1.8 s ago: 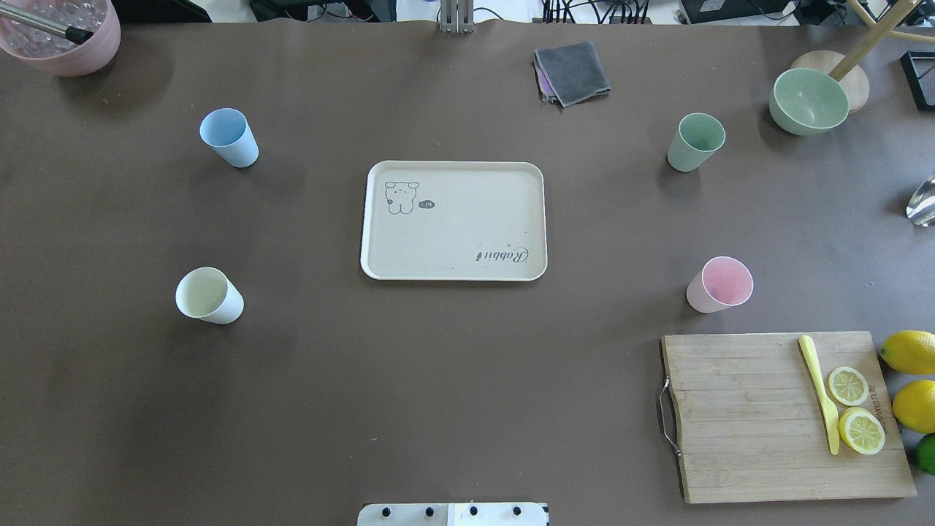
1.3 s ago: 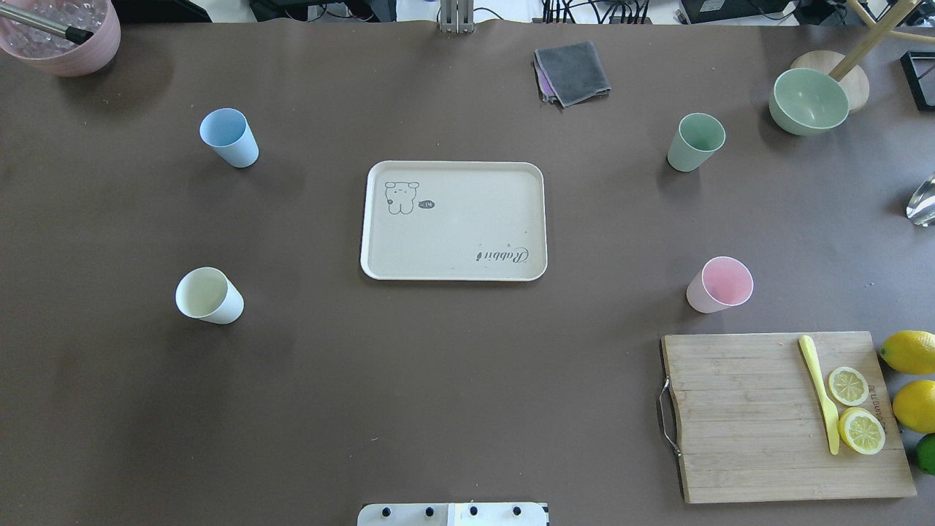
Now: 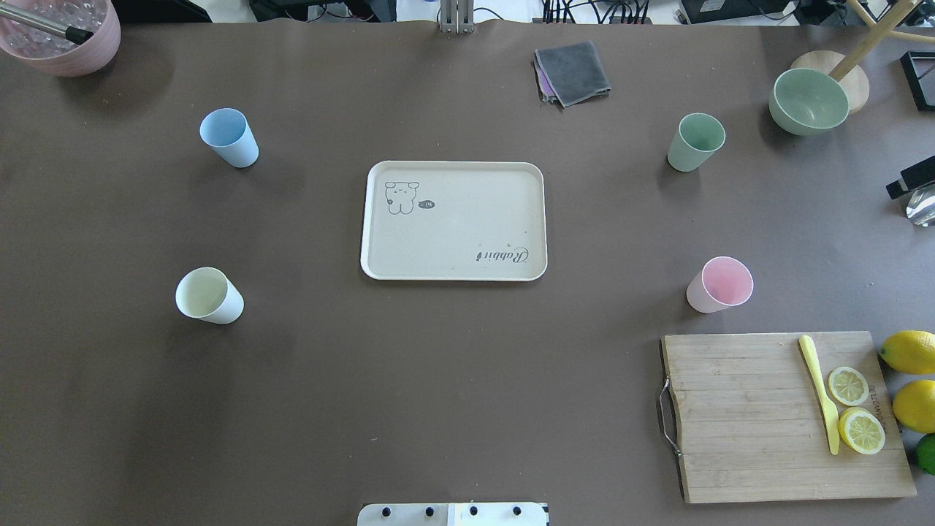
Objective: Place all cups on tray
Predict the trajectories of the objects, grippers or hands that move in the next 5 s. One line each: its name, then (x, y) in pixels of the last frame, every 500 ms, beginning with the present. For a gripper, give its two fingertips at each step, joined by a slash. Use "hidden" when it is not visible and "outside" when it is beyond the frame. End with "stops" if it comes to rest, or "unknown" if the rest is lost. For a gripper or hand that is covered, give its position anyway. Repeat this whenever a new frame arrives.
pink cup: (720, 285) (720, 285) (720, 285) (721, 285) (723, 285) (725, 285) (690, 263) (648, 236) (590, 202) (567, 207) (549, 217)
cream cup: (209, 295) (209, 295) (209, 295) (209, 295) (209, 295) (209, 295) (209, 295) (209, 295) (209, 295) (224, 287) (283, 265)
robot's left gripper: outside outside outside outside outside outside outside/(41, 243) (103, 273)/(155, 271) (152, 285)/(198, 284) (186, 288)/(201, 288) (258, 262)/(260, 262)
robot's right gripper: (891, 194)/outside (798, 219)/(846, 217) (761, 247)/(806, 243) (737, 268)/(780, 261) (729, 282)/(765, 275) (741, 282)/(743, 282) (710, 263)/(711, 263) (649, 222)/(650, 222) (608, 200)/(609, 201) (587, 208)/(588, 208) (566, 218)/(568, 219)

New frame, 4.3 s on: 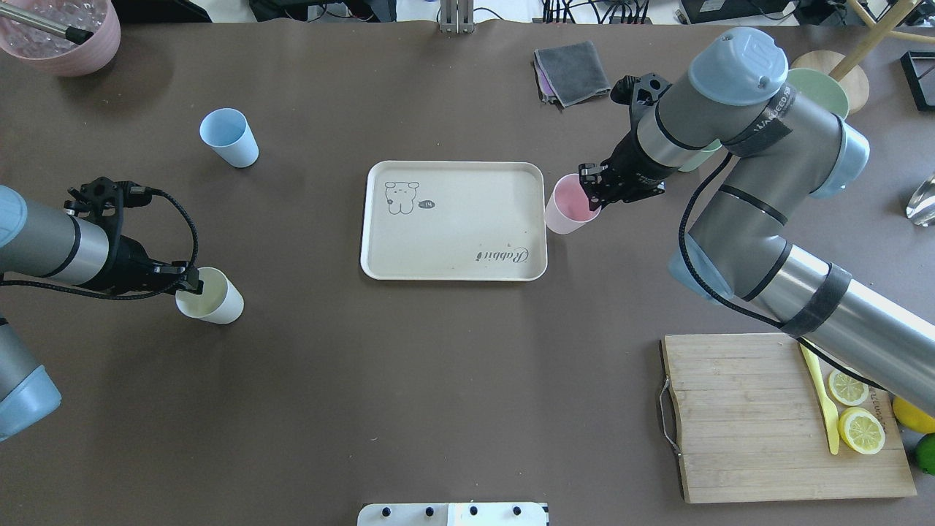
pink cup: (573, 203) (556, 214) (538, 222) (535, 225) (532, 229) stops
cream cup: (209, 295) (253, 273) (347, 250) (359, 248) (387, 244) (400, 243) stops
green cup: (697, 142) (697, 142) hidden hidden (697, 142) (697, 142) (697, 142) (697, 142) (697, 143) (661, 138) (603, 130)
robot's left gripper: (177, 288)/(202, 287) (227, 275)/(228, 275) (328, 249)/(329, 248) (379, 241)/(381, 241) (381, 236)/(383, 236) (343, 221)/(384, 219) (253, 205)/(307, 207) (228, 201)/(282, 204) (199, 177)/(253, 183) (145, 143)/(200, 155) (152, 129)/(203, 140)
robot's right gripper: (593, 205)/(594, 205) (576, 215)/(577, 215) (555, 226)/(557, 226) (543, 228)/(558, 230) (559, 190)/(606, 201) (674, 151)/(724, 163) (706, 134)/(755, 142) (704, 136)/(751, 143) (705, 147)/(735, 153) (705, 147)/(707, 148) (623, 128)/(625, 129)

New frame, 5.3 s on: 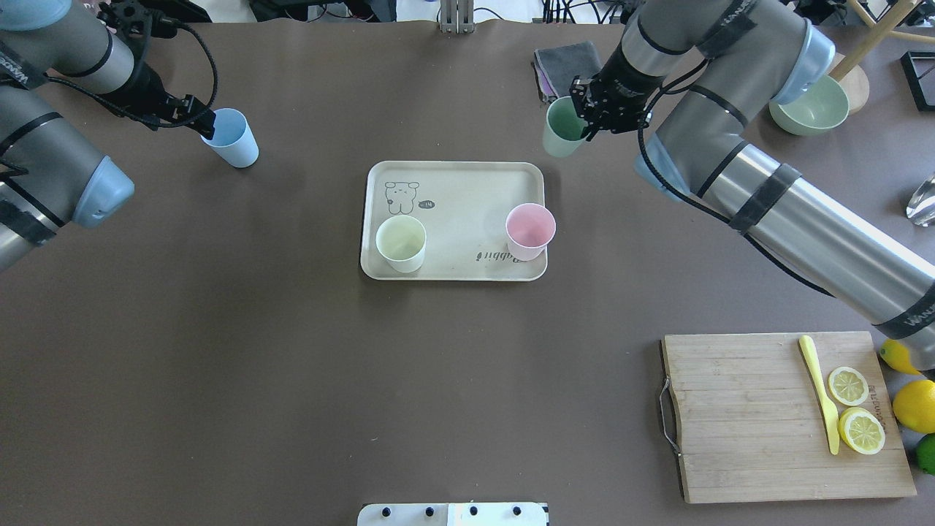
green cup: (568, 126) (511, 164) (498, 180) stops
blue cup: (229, 137) (229, 137) (229, 137) (232, 139) (276, 122) (378, 146) (412, 160) (413, 165) stops
robot's left gripper: (164, 125)/(213, 133) (177, 127)/(215, 132) (187, 131)/(214, 134) (204, 134)/(212, 135) (243, 117)/(244, 117) (365, 138)/(366, 138) (392, 164)/(403, 165) (265, 117)/(314, 124) (89, 68)/(143, 82) outside/(38, 138) outside
robot's right gripper: (567, 144)/(568, 144) (525, 173)/(527, 174) (511, 180)/(521, 184) (524, 153)/(567, 173) (610, 130)/(660, 151) (675, 138)/(725, 153) (698, 144)/(748, 156) (712, 144)/(762, 156) (809, 167)/(860, 174) outside outside

